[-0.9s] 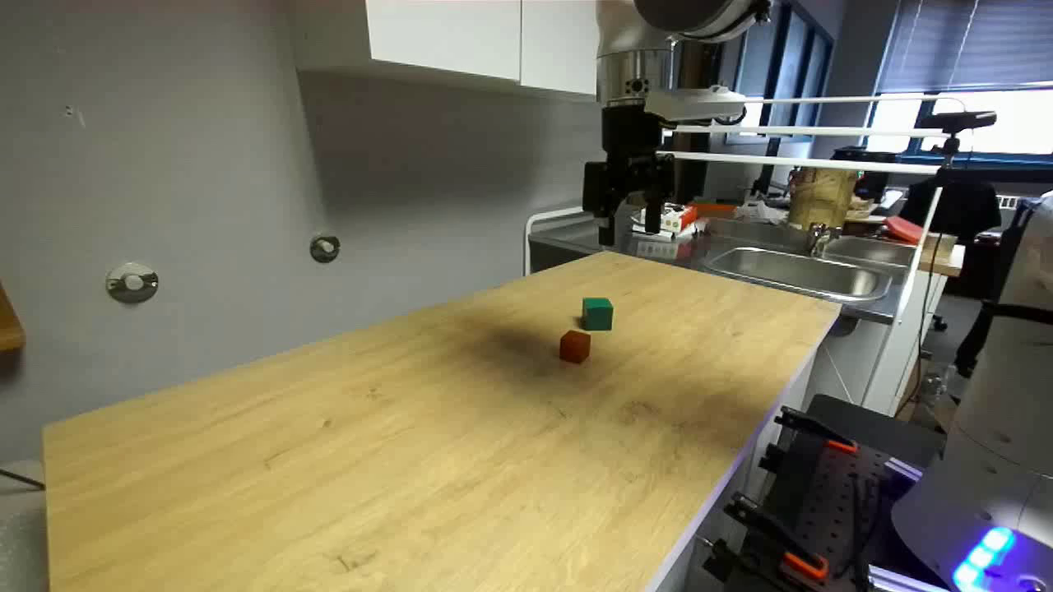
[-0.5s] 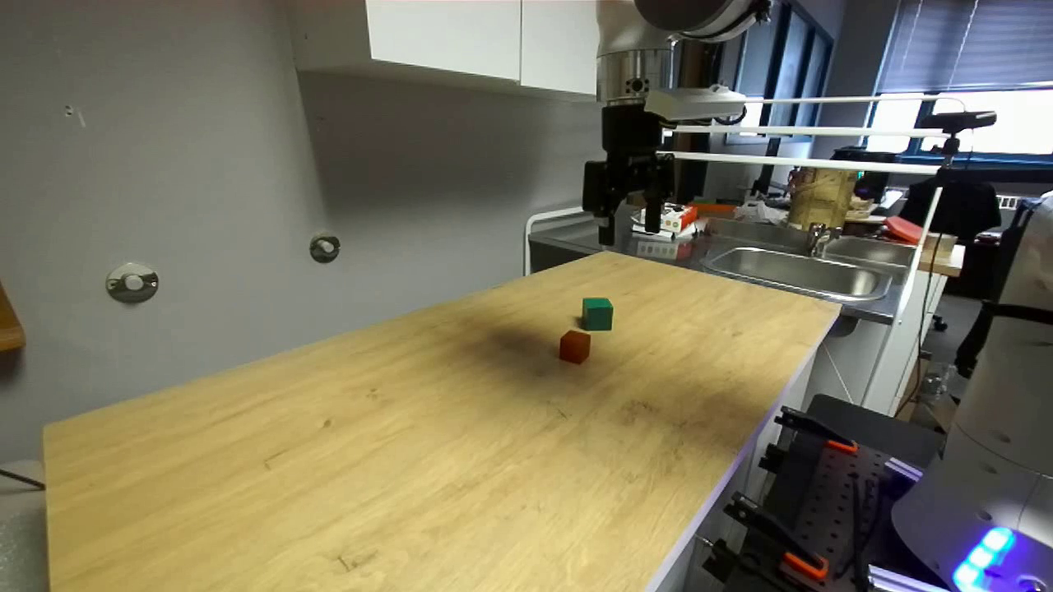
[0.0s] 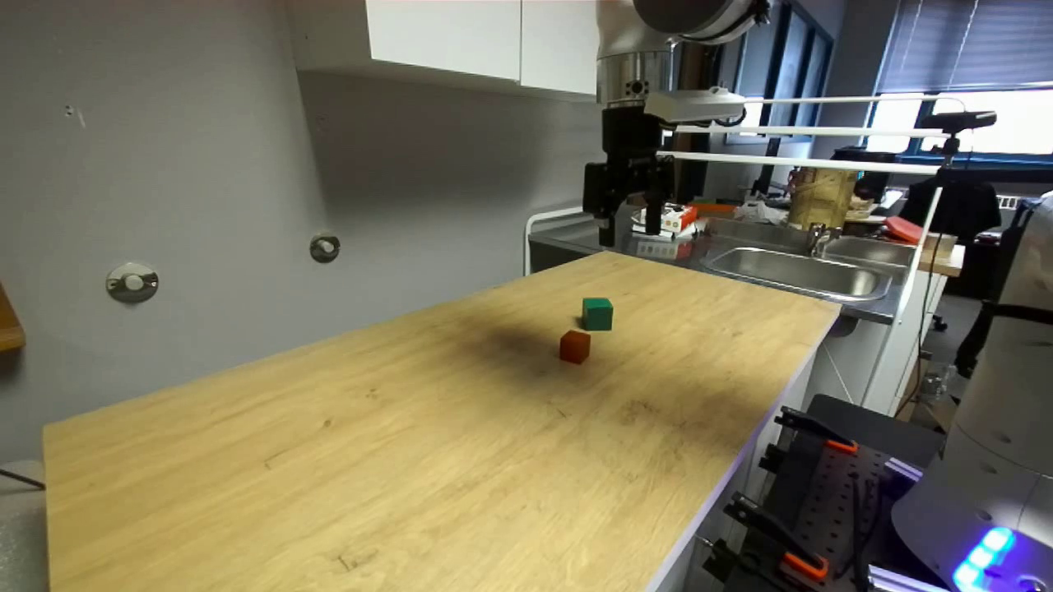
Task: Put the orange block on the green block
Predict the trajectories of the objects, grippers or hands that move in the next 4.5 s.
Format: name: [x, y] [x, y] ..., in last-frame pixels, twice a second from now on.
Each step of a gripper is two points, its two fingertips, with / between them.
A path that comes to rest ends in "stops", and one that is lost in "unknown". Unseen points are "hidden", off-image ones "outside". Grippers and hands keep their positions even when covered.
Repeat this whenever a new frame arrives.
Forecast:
orange block: [574, 347] [574, 347] [574, 347] [574, 347] [573, 335] [572, 322] [572, 308] [580, 289] [595, 287] [602, 293]
gripper: [651, 230]/[610, 241] [634, 249]/[593, 258] [617, 289]/[577, 298] [598, 320]/[561, 327] [589, 345]/[559, 353] [580, 345]/[564, 348] [580, 311]/[564, 313] [588, 294]/[571, 295] [604, 293]/[588, 294] [611, 298]/[594, 299]

